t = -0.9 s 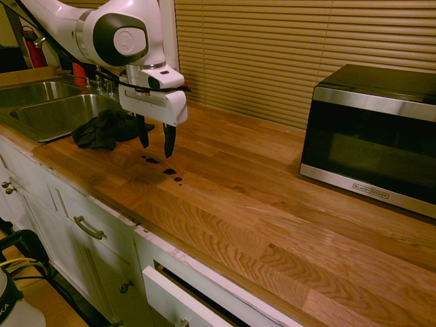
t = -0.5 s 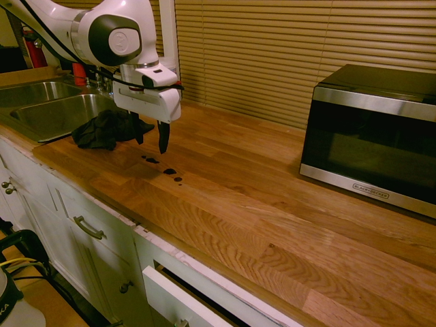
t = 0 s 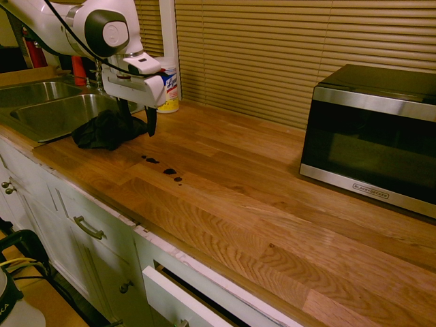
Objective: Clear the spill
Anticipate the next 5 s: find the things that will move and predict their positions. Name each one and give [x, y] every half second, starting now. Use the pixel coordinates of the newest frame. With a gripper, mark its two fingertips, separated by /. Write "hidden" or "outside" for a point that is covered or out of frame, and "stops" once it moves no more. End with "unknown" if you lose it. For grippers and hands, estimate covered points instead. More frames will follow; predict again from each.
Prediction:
black cloth: [110, 129] [110, 129] [110, 129] [110, 129] [110, 129] [115, 130] [122, 131] [133, 134] [150, 144] [165, 153] [185, 161]
robot gripper: [129, 129]/[151, 136] [113, 115]/[133, 122] [101, 116]/[118, 123] [98, 123]/[115, 130] [101, 129]/[110, 133] [107, 130]/[113, 132] [115, 130]/[122, 133] [126, 132]/[132, 135] [143, 140]/[149, 142] [158, 146]/[165, 149] [177, 152]/[185, 155]

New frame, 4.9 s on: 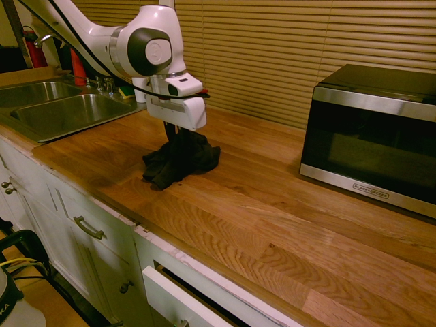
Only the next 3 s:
black cloth: [181, 159] [195, 165] [180, 159] [149, 144] [130, 133] [112, 128] [110, 129]
robot gripper: [174, 151]/[181, 154] [188, 154]/[196, 158] [168, 148]/[176, 151] [133, 136]/[140, 138] [114, 128]/[121, 130] [97, 119]/[103, 121] [95, 117]/[106, 119]

